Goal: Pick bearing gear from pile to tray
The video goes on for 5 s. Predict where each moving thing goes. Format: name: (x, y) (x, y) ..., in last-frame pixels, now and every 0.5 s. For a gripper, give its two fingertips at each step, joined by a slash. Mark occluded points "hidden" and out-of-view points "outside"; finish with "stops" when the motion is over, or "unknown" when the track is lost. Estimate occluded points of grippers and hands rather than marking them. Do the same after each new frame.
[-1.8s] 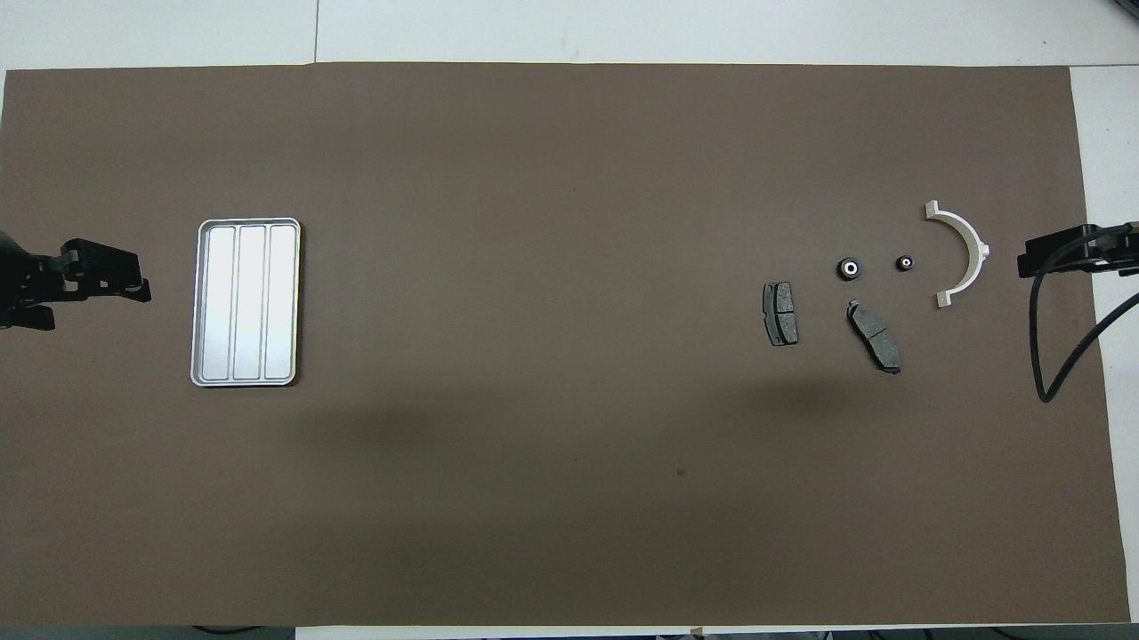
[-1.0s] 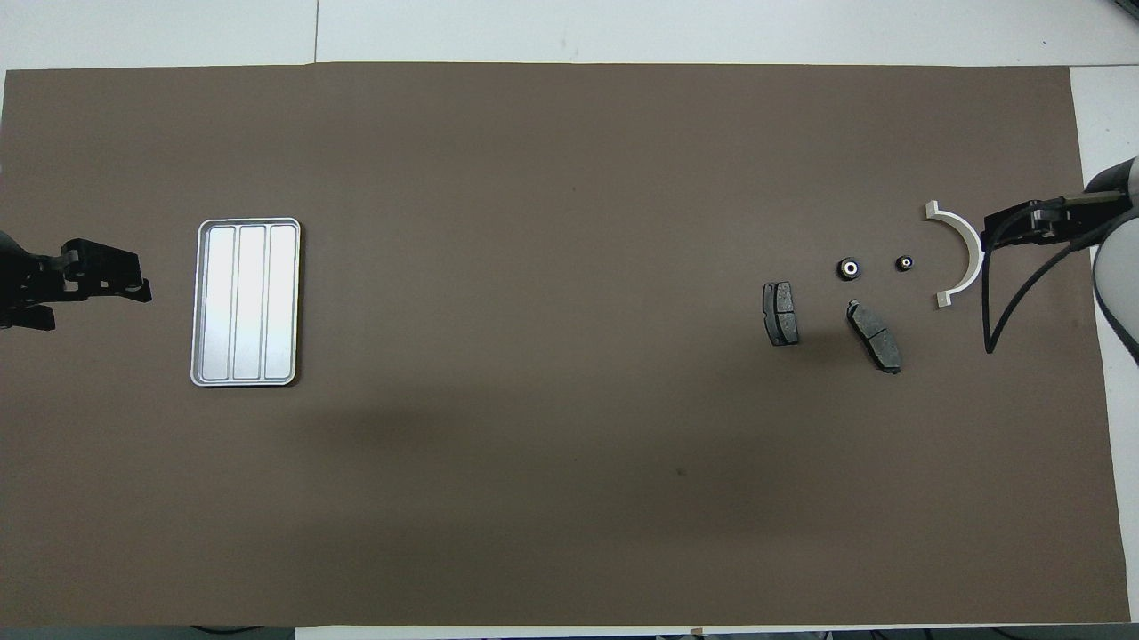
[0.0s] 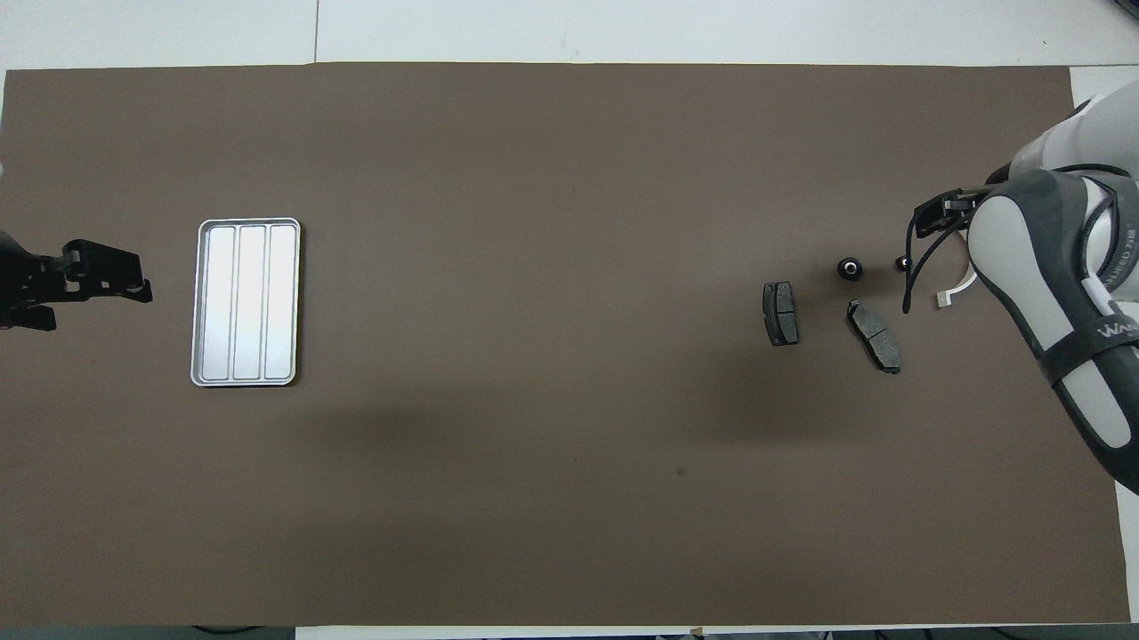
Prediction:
robot's left gripper: (139, 290)/(47, 317) (143, 300)/(51, 327) (144, 302)/(51, 328) (145, 302)/(53, 328) (169, 315)/(79, 338) (181, 317)/(92, 340) (215, 313)/(128, 337) (218, 314)/(133, 338) (222, 316)/(138, 340) (233, 316)/(150, 341) (239, 316)/(157, 341)
robot's right gripper: (986, 228)/(922, 230) (965, 229)/(904, 231) (952, 235)/(893, 237) (942, 246)/(884, 248) (934, 253)/(883, 256) (923, 258)/(889, 260) (913, 258)/(898, 259) (914, 256)/(898, 257) (933, 214)/(916, 216) (863, 194)/(845, 195) (696, 243)/(677, 241)

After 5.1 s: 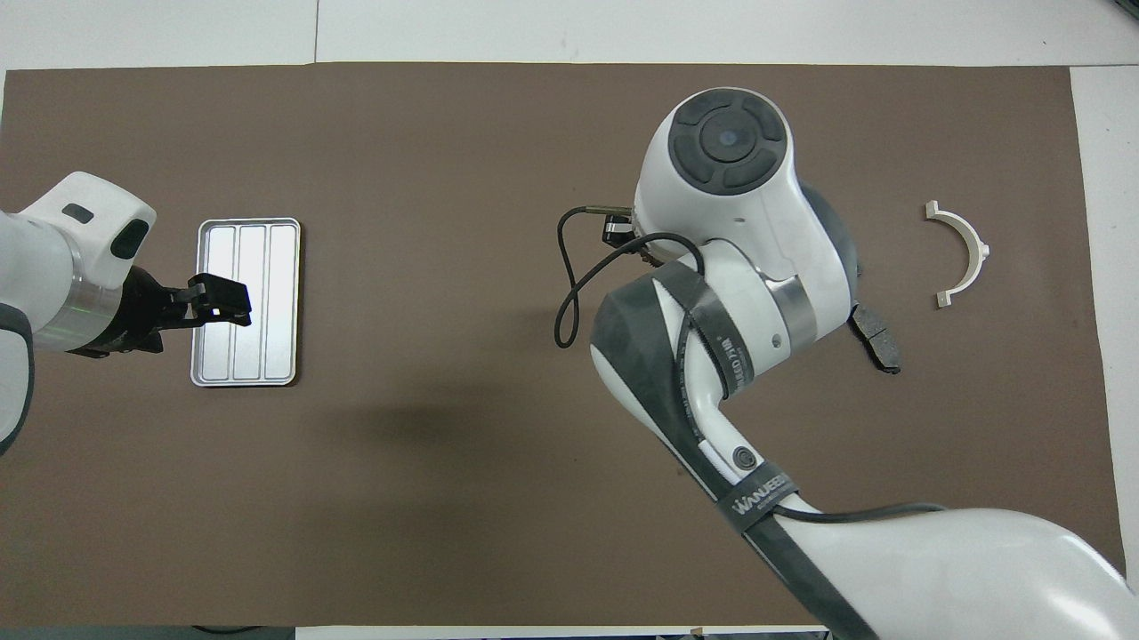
robot's left gripper: (240, 315)/(158, 340) (246, 315)/(165, 340) (247, 315)/(166, 340) (286, 312)/(209, 339) (314, 308)/(240, 335) (411, 300)/(344, 331) (542, 289)/(482, 322) (594, 304)/(540, 334) (602, 306)/(548, 335) (594, 314)/(556, 336) (588, 318)/(566, 332)
robot's right gripper: (670, 256)/(651, 253) (578, 303)/(561, 299) (569, 314)/(554, 311) (582, 324)/(567, 320) (631, 303)/(575, 287) (826, 203)/(758, 196) (904, 214)/(837, 213) (895, 250)/(831, 251) (900, 260)/(838, 263) (884, 264)/(824, 268) (871, 264)/(817, 268)

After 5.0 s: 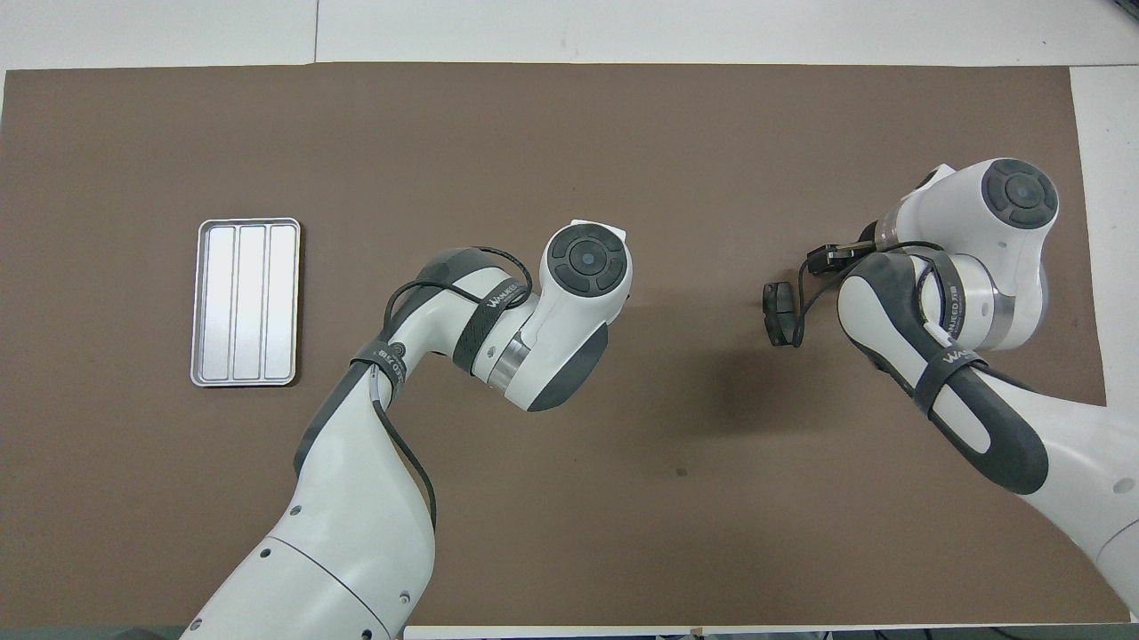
small black bearing gear: hidden hidden hidden (335, 293) (260, 304) (265, 318) (268, 327) (269, 331) (269, 331) (269, 331) hidden
robot's left gripper: (588, 318)/(566, 332) (573, 316)/(560, 324) (472, 281)/(456, 289) (350, 290)/(333, 295) (262, 299)/(245, 303) (269, 313)/(253, 316) (271, 325)/(255, 328) (274, 328)/(256, 332) (287, 318)/(233, 329) (334, 289)/(270, 309) (498, 304)/(437, 334)
robot's right gripper: (871, 264)/(817, 268) (855, 261)/(833, 263) (871, 223)/(847, 224) (762, 221)/(734, 217) (593, 323)/(566, 315) (569, 343)/(544, 335) (565, 364)/(542, 357) (569, 369)/(548, 363) (604, 355)/(550, 337) (717, 253)/(649, 238) (872, 196)/(795, 200)

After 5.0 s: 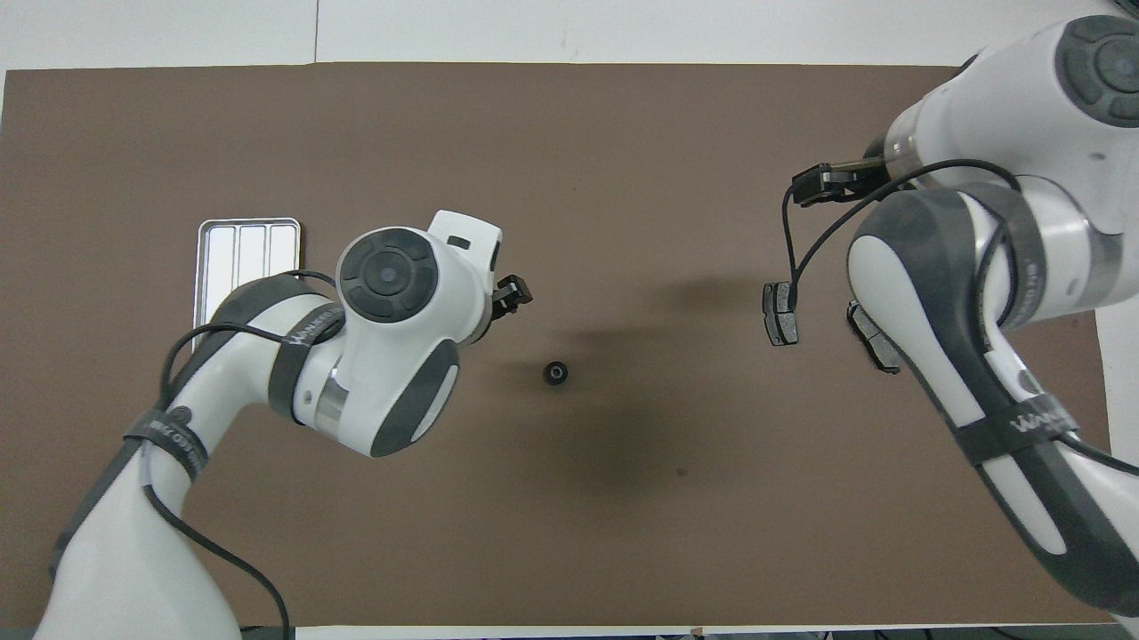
large black bearing gear: (557, 373) hidden hidden hidden hidden hidden hidden hidden hidden (327, 293) (290, 287)
robot's left gripper: (516, 305)/(455, 336) (593, 338)/(537, 367) (582, 350)/(527, 379) (579, 351)/(529, 377) (578, 353)/(528, 379) (577, 354)/(532, 378) (568, 360)/(543, 373) (562, 360)/(542, 371) (462, 309)/(440, 321) (332, 281)/(308, 290) (284, 274)/(260, 280)
robot's right gripper: (889, 192)/(811, 198) (1038, 233)/(946, 239) (1052, 247)/(958, 251) (1133, 247)/(1032, 246) (1133, 259)/(1032, 258) (1133, 278)/(1032, 277) stops

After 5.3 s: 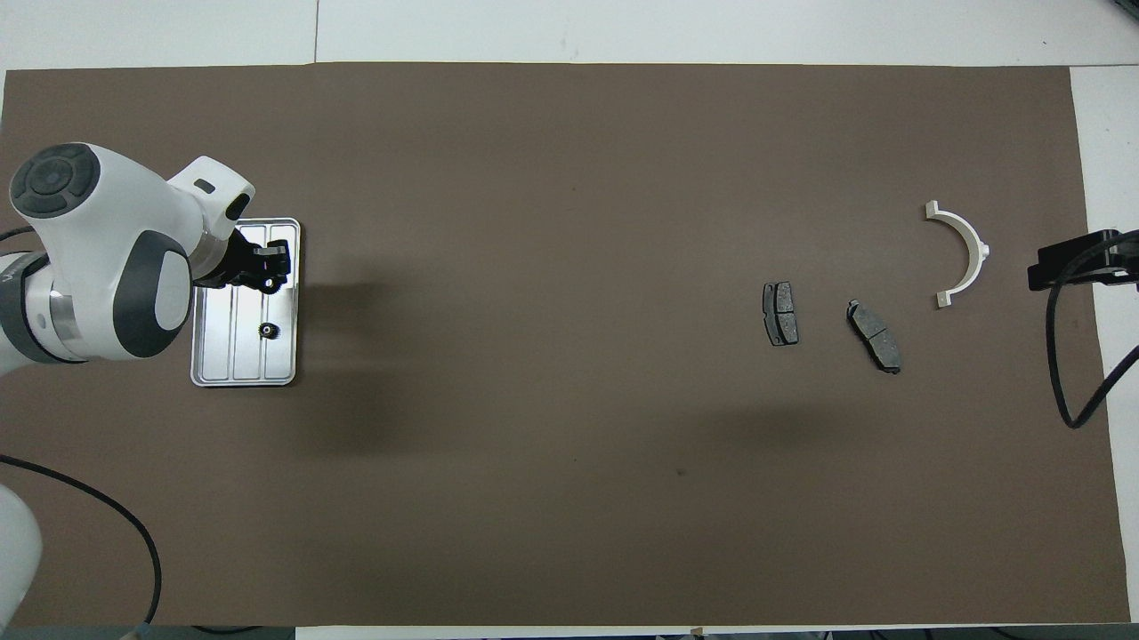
robot's left gripper: (279, 274)/(255, 279) (276, 270)/(253, 275) (279, 274)/(256, 278) (288, 272)/(242, 281) (239, 259)/(172, 274) (190, 289)/(113, 307) (158, 320)/(72, 338) (165, 315)/(79, 333) (167, 309)/(79, 325) (145, 299)/(51, 315) (147, 279)/(54, 296)
robot's right gripper: outside/(1038, 278) outside/(1038, 278) outside/(1038, 278) outside/(1038, 278) outside/(1038, 279) outside/(1039, 279) outside/(1040, 283) outside/(1049, 285) outside/(1052, 286) stops

